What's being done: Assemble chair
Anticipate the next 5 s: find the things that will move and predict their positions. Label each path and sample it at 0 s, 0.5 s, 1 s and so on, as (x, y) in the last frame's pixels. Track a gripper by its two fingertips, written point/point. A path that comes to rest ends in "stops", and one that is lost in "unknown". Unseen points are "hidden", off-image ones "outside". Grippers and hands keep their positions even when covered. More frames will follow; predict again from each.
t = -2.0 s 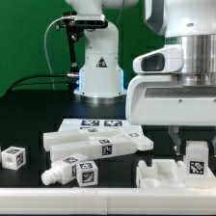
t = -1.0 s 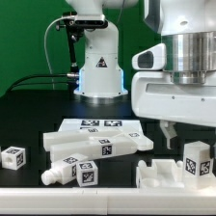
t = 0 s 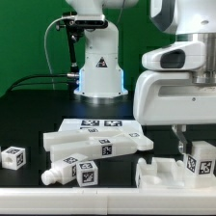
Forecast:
white chair leg: (200, 165) (198, 164) (198, 165) (197, 166) (192, 166) stops
white chair seat: (176, 176) (176, 176) (176, 177) (174, 176) (168, 173) (168, 175) stops
gripper: (185, 152)/outside (192, 150)/(212, 153) (196, 150)/(208, 155) (198, 149)/(205, 155) (196, 149)/(196, 156) (196, 146)/(198, 159) (187, 130)/(194, 142) (174, 130)/(186, 141) (126, 126)/(148, 134) (79, 135)/(112, 141) (59, 142)/(93, 147)

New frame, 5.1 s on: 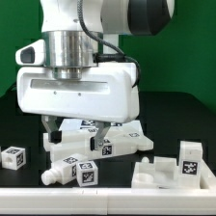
white chair leg: (65, 169) (65, 169) (65, 169) (95, 146) (124, 123) (143, 109) (147, 108) (155, 112) (168, 118) (180, 124) (177, 130)
gripper: (58, 142)/(92, 148) (38, 159)/(68, 167) (46, 170)/(76, 180) (51, 166)/(65, 170) (95, 120)/(113, 121) (129, 115)/(147, 115) (148, 112)/(161, 111) (150, 114)/(158, 113) (186, 121)/(187, 119) (190, 128)/(183, 125) (190, 135)/(179, 131)

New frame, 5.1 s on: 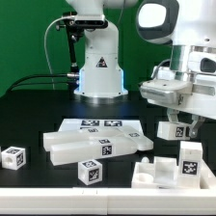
white chair leg: (176, 131) (176, 137) (176, 143) stops
gripper: (189, 135)/(178, 132) (193, 143)/(182, 139) (192, 147)/(174, 140) (196, 134)/(171, 125) (189, 134)/(170, 125) (172, 127)/(173, 119) (164, 126)/(178, 121) (158, 125)/(184, 124) (156, 123)/(190, 128) (160, 123)/(191, 131) (159, 126)/(185, 133)

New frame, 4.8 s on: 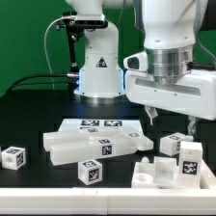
white chair leg: (176, 144) (176, 144) (176, 144) (176, 144) (176, 144) (176, 144) (176, 144) (176, 144) (176, 144) (175, 141) (164, 120)
gripper: (159, 126)/(187, 133) (159, 125)/(186, 133) (147, 127)/(177, 132) (148, 128)/(177, 136) (152, 130)/(178, 139) (153, 130)/(179, 139) (157, 125)/(181, 135) (154, 132)/(176, 143) (158, 137)/(181, 149) (162, 139)/(175, 147) (151, 119)/(161, 123)

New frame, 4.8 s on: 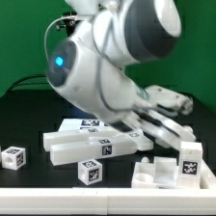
white chair leg: (173, 136) (154, 106) (156, 116) (163, 116) (165, 115) (150, 119) (118, 121) (125, 131) (146, 146) (146, 155) (144, 158)
gripper: (163, 135)/(172, 140) (141, 99)/(152, 102) (145, 109)/(157, 111) (157, 108)/(170, 108) (156, 102)/(171, 101) (172, 107)/(188, 104) (100, 107)/(119, 107) (120, 110)/(139, 109) (139, 131)/(158, 132) (138, 136)/(157, 138) (137, 142)/(156, 144)

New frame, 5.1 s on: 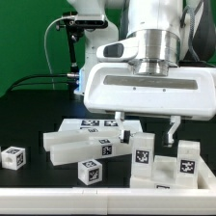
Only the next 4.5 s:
white chair leg: (188, 164) (188, 164) (186, 164) (185, 163) (188, 162) (192, 161) (194, 161) (194, 161) (193, 161) (196, 162)
white chair leg: (143, 158) (143, 158) (141, 158) (139, 157) (142, 158) (147, 158) (150, 158) (150, 158) (147, 158) (150, 159)
white chair seat: (165, 175) (165, 175) (164, 175) (163, 175) (165, 174) (169, 174) (170, 174) (170, 174) (170, 174) (172, 175)
gripper: (134, 142)/(159, 144) (118, 136)/(162, 140) (117, 139)/(159, 142) (127, 142)/(148, 145) (134, 142)/(149, 146) (148, 144)/(152, 148) (142, 139)/(173, 145) (128, 144)/(170, 148) (133, 146)/(159, 149) (145, 147)/(157, 151)

